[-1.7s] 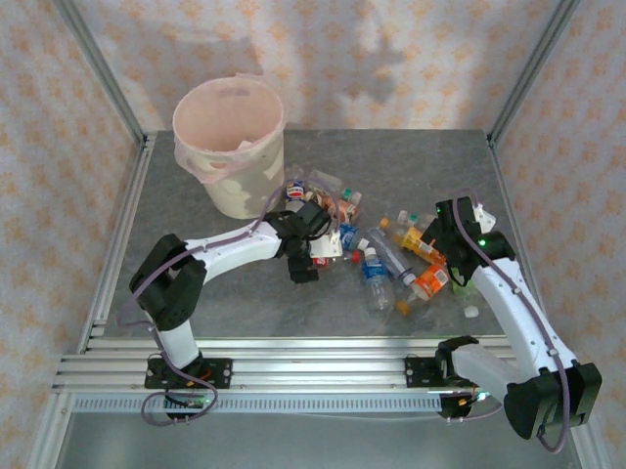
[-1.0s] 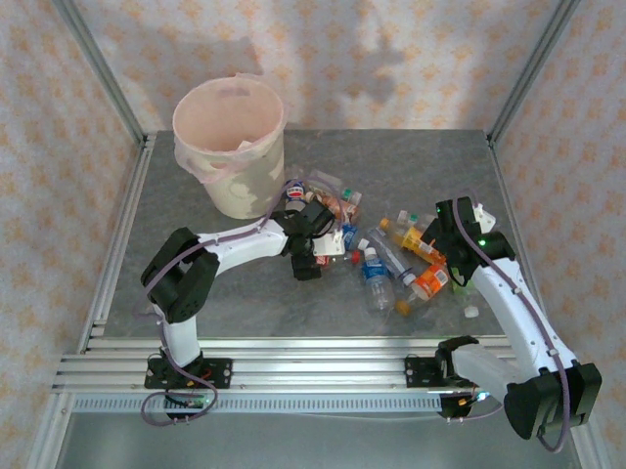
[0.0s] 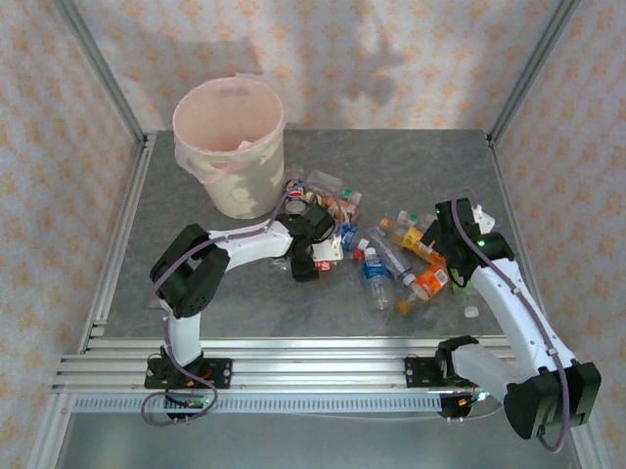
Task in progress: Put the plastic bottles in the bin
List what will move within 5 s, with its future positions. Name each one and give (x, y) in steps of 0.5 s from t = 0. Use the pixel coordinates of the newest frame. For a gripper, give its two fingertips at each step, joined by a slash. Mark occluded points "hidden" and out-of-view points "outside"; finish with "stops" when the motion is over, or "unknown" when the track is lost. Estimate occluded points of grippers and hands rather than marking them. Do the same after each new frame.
red-capped cola bottle: (316, 260) (317, 259) (316, 235) (301, 178) (252, 108) (221, 79) (227, 97) (235, 116) (242, 142) stops
robot's left gripper: (306, 250)/(310, 273) (308, 254)/(310, 269) (311, 235)/(315, 252) (301, 173)/(313, 190) (238, 91)/(258, 101) (207, 84)/(226, 91) (212, 103)/(230, 112) (215, 120)/(232, 132) (210, 121)/(236, 143) (205, 113)/(236, 136) (171, 92)/(217, 100)

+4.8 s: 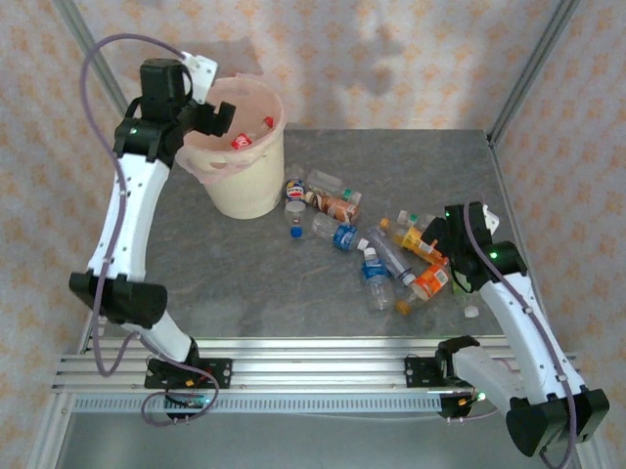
tall blue-label water bottle: (377, 282) (377, 282) (377, 282) (377, 282) (372, 281) (368, 277) (368, 261) (357, 229) (341, 226) (337, 224) (335, 223)
robot's left gripper: (182, 89)/(224, 106) (179, 129)/(218, 122) (164, 183)/(191, 158) (162, 204)/(183, 173) (161, 206)/(181, 174) (165, 206)/(185, 174) (182, 197)/(205, 171) (270, 171)/(299, 165) (326, 182)/(348, 190) (332, 186)/(347, 191) (333, 184)/(338, 186)
robot's right gripper: (437, 233)/(470, 256) (417, 248)/(450, 265) (375, 274)/(409, 279) (362, 282)/(393, 285) (356, 287)/(385, 288) (357, 286)/(376, 286) (359, 270)/(378, 270) (341, 233)/(357, 229) (326, 234)/(340, 226) (322, 234)/(336, 226) (320, 231)/(334, 224)

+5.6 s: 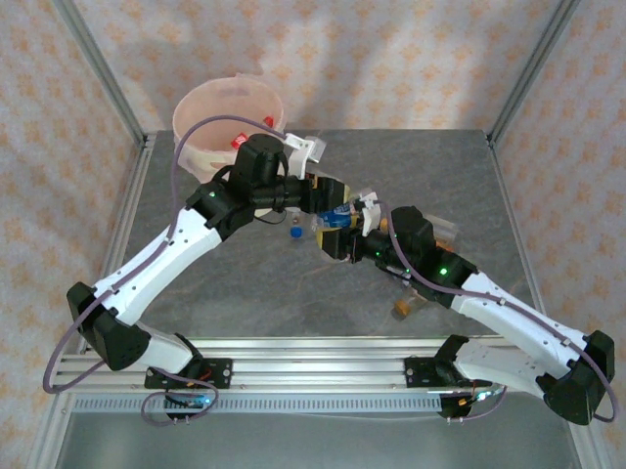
tall blue-label water bottle: (335, 223) (334, 220) (275, 146) (221, 105) (213, 117) (220, 147) stops
robot's left gripper: (334, 187)/(348, 191) (333, 181)/(340, 183) (262, 106)/(273, 107) (208, 58)/(220, 59) (200, 79)/(211, 80) (196, 95)/(224, 99) (187, 92)/(229, 93) (195, 132)/(234, 121) (224, 158)/(260, 149) (233, 159)/(269, 150) (234, 159)/(270, 151)
robot's right gripper: (319, 231)/(332, 223) (317, 231)/(344, 218) (341, 216)/(375, 212) (400, 210)/(439, 225) (432, 220)/(468, 243) (429, 253)/(462, 276) (429, 264)/(460, 289) (423, 276)/(450, 300) (421, 273)/(444, 295) (420, 276)/(440, 296) (416, 275)/(434, 293)

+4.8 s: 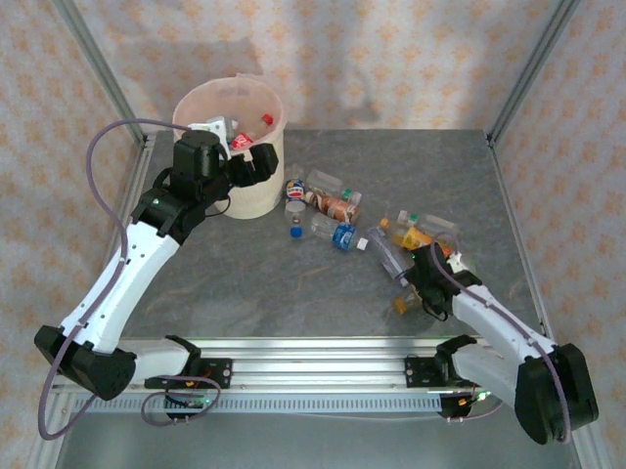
clear bottle with orange label: (423, 286) (424, 287) (422, 266) (404, 223) (391, 198) (386, 193) (385, 191) (327, 148) (270, 106) (235, 80) hidden
robot's left gripper: (233, 159)/(269, 151) (235, 159)/(271, 151) (247, 162)/(282, 157) (298, 189)/(327, 202) (347, 221)/(371, 238) (362, 221)/(382, 234) (374, 229)/(382, 235) (357, 215)/(368, 220) (277, 149)/(291, 151) (220, 111)/(235, 114) (194, 121)/(209, 126)
robot's right gripper: (417, 276)/(436, 296) (418, 275)/(432, 290) (418, 253)/(430, 267) (401, 209)/(412, 220) (389, 187)/(397, 195) (386, 184)/(394, 191) (387, 182)/(395, 189) (385, 174)/(402, 189) (391, 182)/(411, 199) (400, 186)/(421, 204) (403, 187)/(425, 206)

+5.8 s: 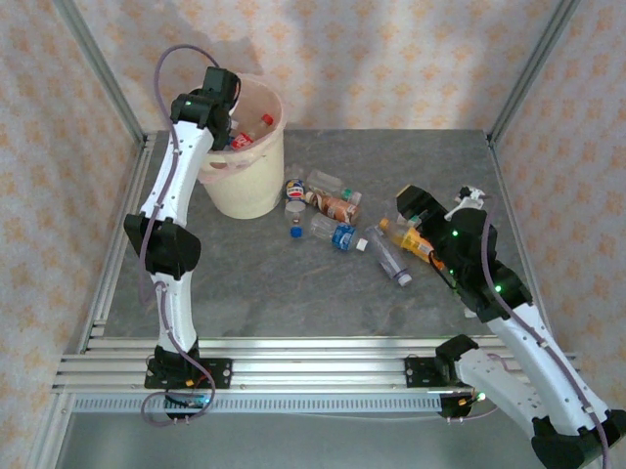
short blue-label water bottle: (336, 233) (336, 233) (336, 233) (336, 233) (336, 233) (336, 235) (332, 238) (327, 241) (325, 232) (319, 202) (311, 192)
robot's left gripper: (192, 127)/(208, 137) (185, 124)/(212, 140) (154, 100)/(201, 112) (171, 147)/(214, 140) (168, 159)/(209, 148) (171, 159)/(211, 148) (171, 159)/(211, 148) (171, 159)/(211, 148) (177, 158)/(216, 147) (231, 157)/(261, 151) (275, 166)/(301, 165)
robot's right gripper: (407, 190)/(430, 210) (409, 208)/(438, 231) (394, 230)/(428, 246) (350, 239)/(386, 240) (323, 239)/(355, 228) (323, 241)/(352, 225) (322, 257)/(351, 243) (323, 259)/(346, 249) (325, 249)/(341, 242) (310, 219)/(326, 213) (298, 210)/(312, 204)

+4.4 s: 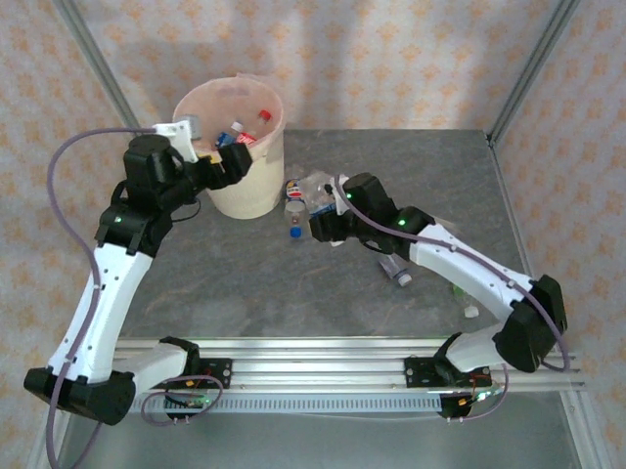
short blue-label water bottle: (321, 204) (312, 193) (307, 186) (306, 184) (293, 166) (244, 107) (229, 98) (230, 123) (228, 135) (226, 138) (224, 140)
robot's left gripper: (214, 156)/(246, 148) (268, 164)/(295, 162) (292, 170)/(316, 169) (307, 168)/(319, 167) (296, 153)/(308, 154) (229, 83)/(249, 84) (217, 69)/(237, 73) (223, 100)/(243, 108) (215, 100)/(251, 113) (190, 85)/(233, 92) (194, 123)/(235, 118)
robot's right gripper: (314, 224)/(330, 218) (300, 211)/(315, 205) (294, 204)/(307, 198) (292, 204)/(304, 199) (294, 203)/(319, 194) (339, 195)/(373, 198) (369, 198)/(408, 208) (393, 206)/(431, 220) (394, 237)/(429, 249) (388, 250)/(421, 258) (384, 258)/(414, 262)

